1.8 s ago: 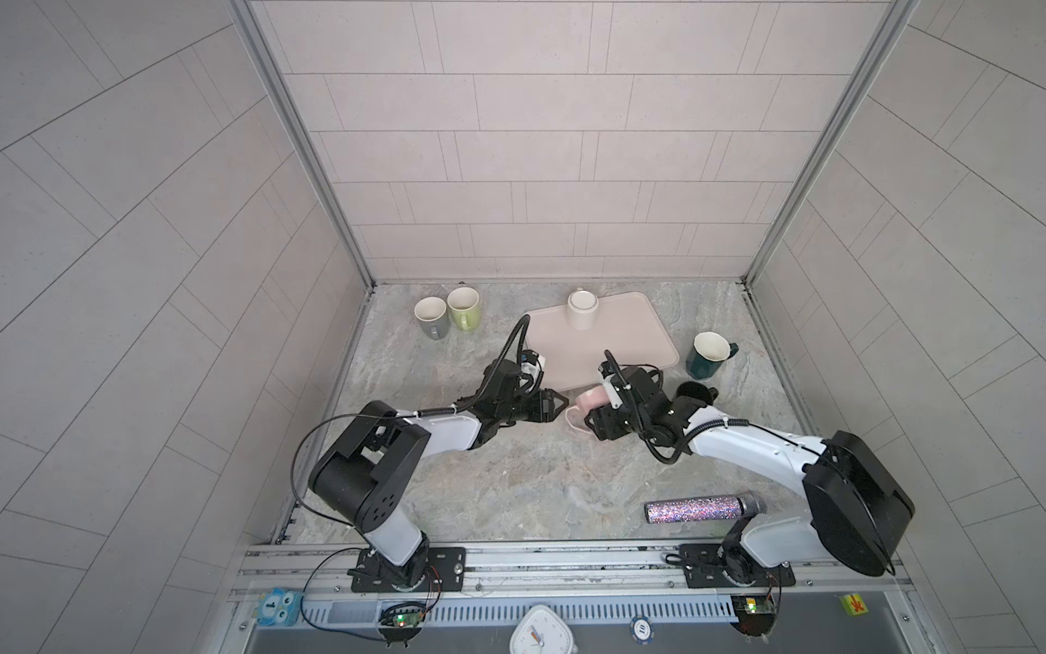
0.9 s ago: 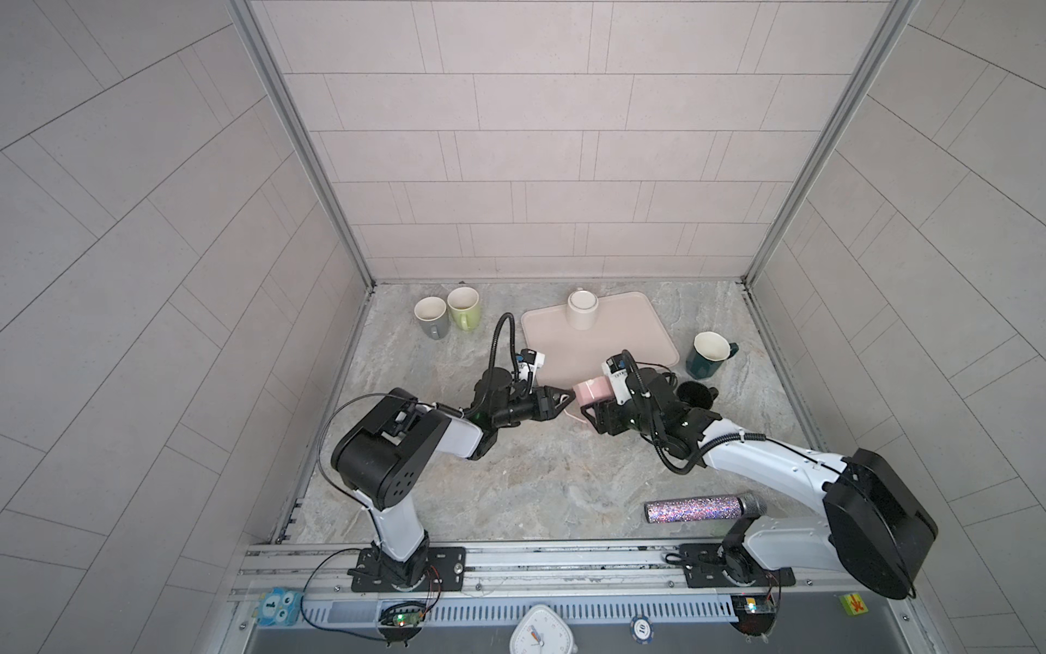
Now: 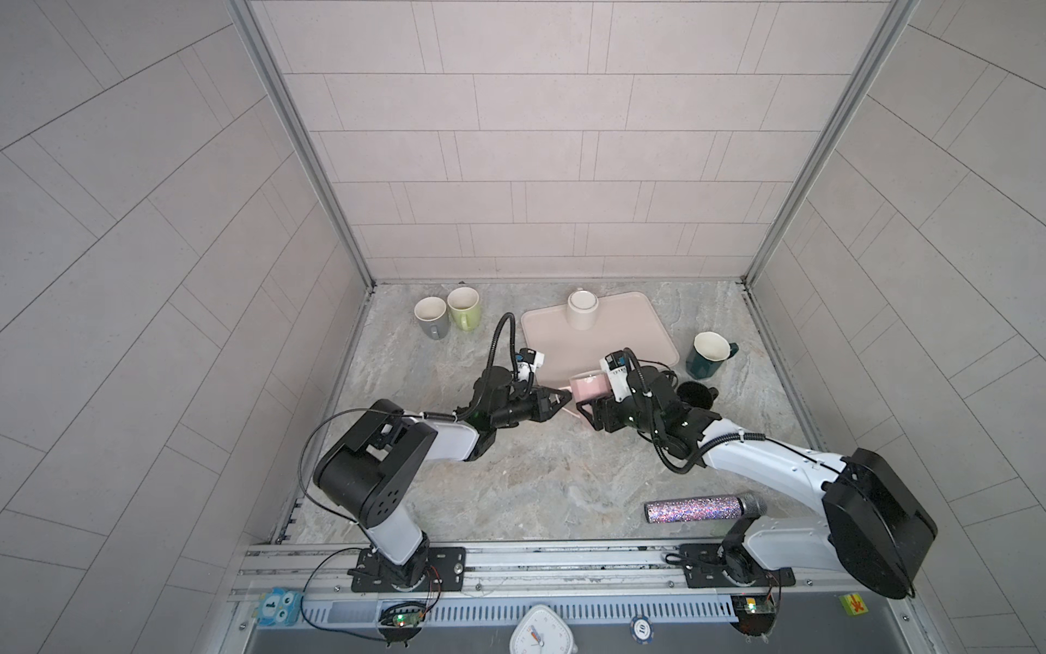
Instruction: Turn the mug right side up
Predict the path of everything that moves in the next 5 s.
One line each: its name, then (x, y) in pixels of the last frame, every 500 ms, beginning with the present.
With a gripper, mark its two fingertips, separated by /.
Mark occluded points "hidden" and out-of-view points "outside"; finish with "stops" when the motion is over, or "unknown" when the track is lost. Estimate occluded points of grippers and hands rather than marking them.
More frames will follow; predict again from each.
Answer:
pink mug: (588, 394) (574, 401) (541, 375) (517, 361) (501, 352) stops
left gripper: (572, 392)/(569, 399) (557, 396)/(554, 402) (527, 379)/(526, 386) (506, 372)/(510, 375) (483, 365)/(508, 370) (462, 361)/(515, 371) (451, 366)/(509, 369) (442, 370)/(505, 368) stops
right gripper: (577, 405)/(588, 391) (575, 405)/(590, 394) (589, 397)/(610, 389) (603, 402)/(626, 394) (610, 404)/(634, 397) (606, 392)/(627, 385) (592, 357)/(607, 347) (574, 327)/(587, 316) (564, 316)/(580, 304) stops

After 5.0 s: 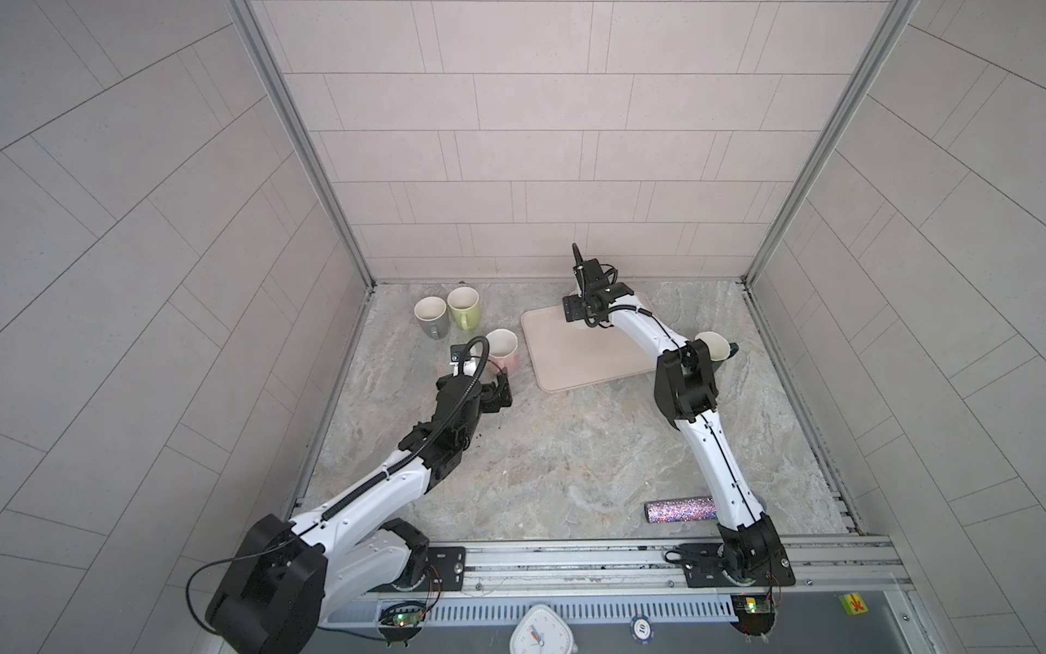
white mug with red inside: (582, 309) (583, 314) (585, 361) (581, 389) (577, 417) (581, 422) (585, 426) (581, 412) (566, 391) (572, 388) (577, 391)
left gripper: (445, 376)/(507, 371) (445, 376)/(507, 371) (456, 382)/(513, 380) (484, 394)/(525, 398) (513, 406)/(538, 416) (534, 405)/(555, 414) (554, 402)/(572, 411) (556, 400)/(572, 407) (543, 399)/(558, 409) (526, 393)/(548, 398) (503, 395)/(535, 400)
right gripper: (565, 314)/(582, 304) (569, 324)/(583, 311) (577, 375)/(586, 356) (575, 405)/(587, 385) (574, 435)/(588, 413) (576, 440)/(591, 418) (578, 443)/(593, 422) (574, 429)/(588, 410) (563, 412)/(576, 394) (561, 400)/(580, 402) (542, 373)/(559, 379)

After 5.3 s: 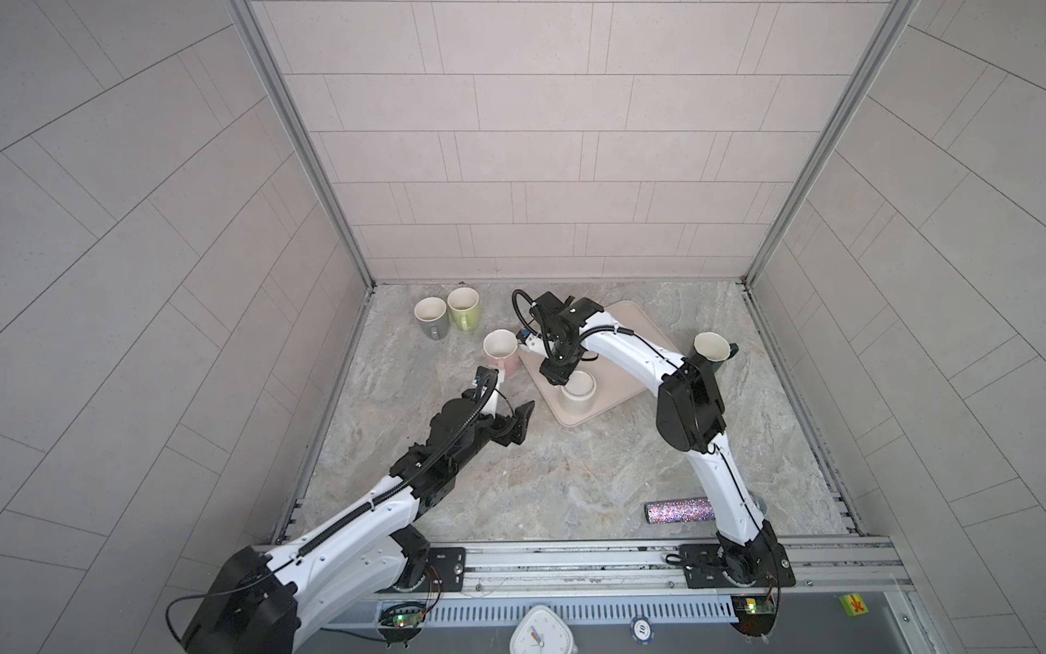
left gripper: (502, 397)/(534, 402) (500, 396)/(533, 401) (499, 396)/(532, 401) (498, 396)/(530, 401) (497, 397)/(529, 402) (500, 396)/(533, 399) (537, 393)/(560, 403) (554, 376)/(571, 392) (566, 366)/(577, 383) (569, 366)/(577, 379) (572, 366)/(577, 374)
right gripper: (544, 374)/(561, 383) (552, 374)/(567, 383) (554, 376)/(569, 384) (554, 375)/(570, 384) (555, 373)/(571, 382) (565, 368)/(580, 376) (575, 375)/(584, 373) (577, 375)/(583, 370) stops

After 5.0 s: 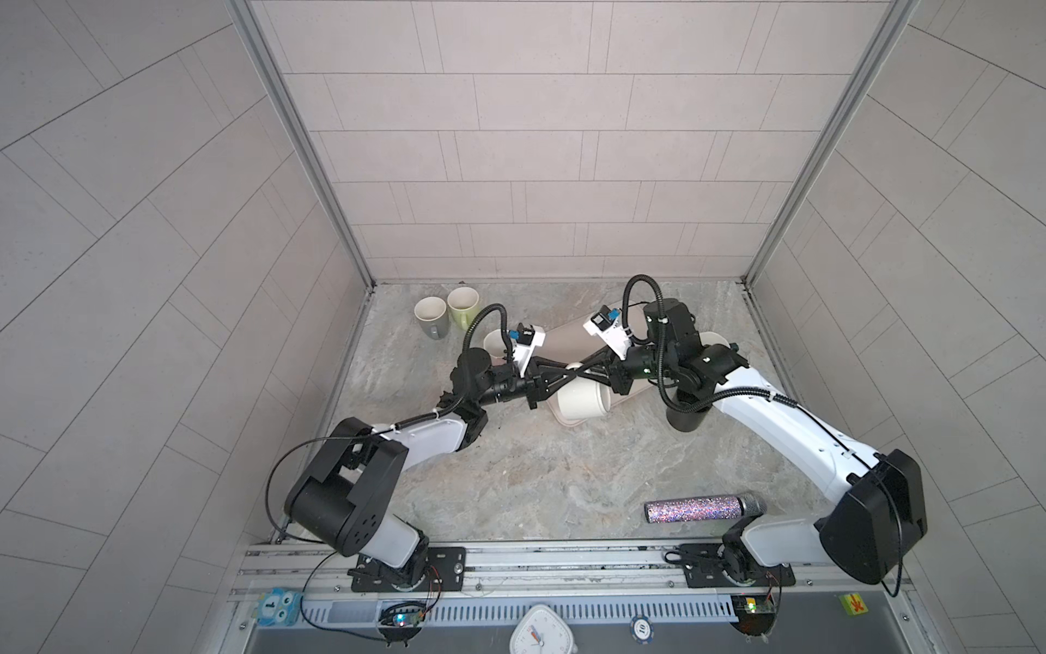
white mug with red inside: (582, 396) (580, 398) (577, 400) (562, 402) (523, 419) (497, 430) (488, 433) (492, 431) (497, 429) stops
left gripper: (572, 366)/(577, 374) (572, 370)/(576, 377) (569, 373)/(573, 380) (552, 379)/(556, 384) (520, 400)/(527, 401) (502, 414)/(511, 414) (498, 419)/(507, 419) (499, 413)/(516, 415) (491, 402)/(521, 407) (472, 386)/(517, 389) (397, 383)/(459, 383)
right gripper: (572, 373)/(577, 366) (573, 376)/(578, 368) (574, 377)/(580, 368) (581, 375)/(590, 362) (603, 371)/(617, 359) (611, 371)/(628, 360) (611, 374)/(628, 362) (612, 375)/(630, 363) (627, 371)/(647, 361) (664, 360)/(686, 355) (688, 374)/(734, 368)

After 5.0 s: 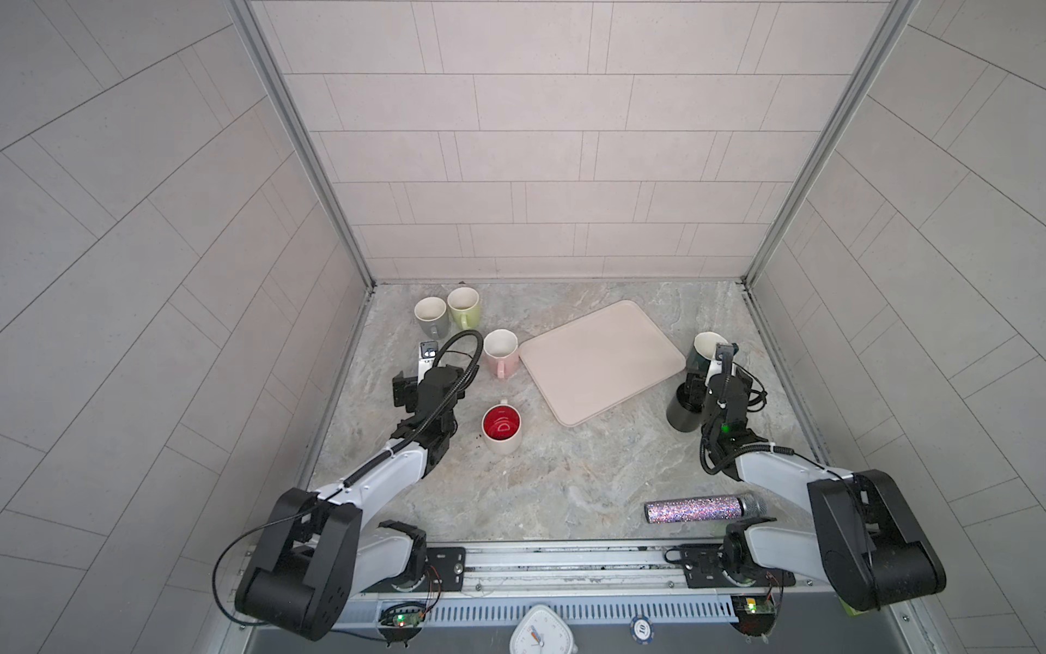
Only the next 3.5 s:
black mug: (690, 405) (683, 401) (679, 400) (675, 400) stops
right gripper: (688, 374)/(734, 368) (683, 360)/(737, 363) (681, 357)/(736, 363) (679, 356)/(734, 363) (676, 359)/(729, 362) (685, 350)/(740, 360) (668, 358)/(724, 361) (677, 358)/(730, 363)

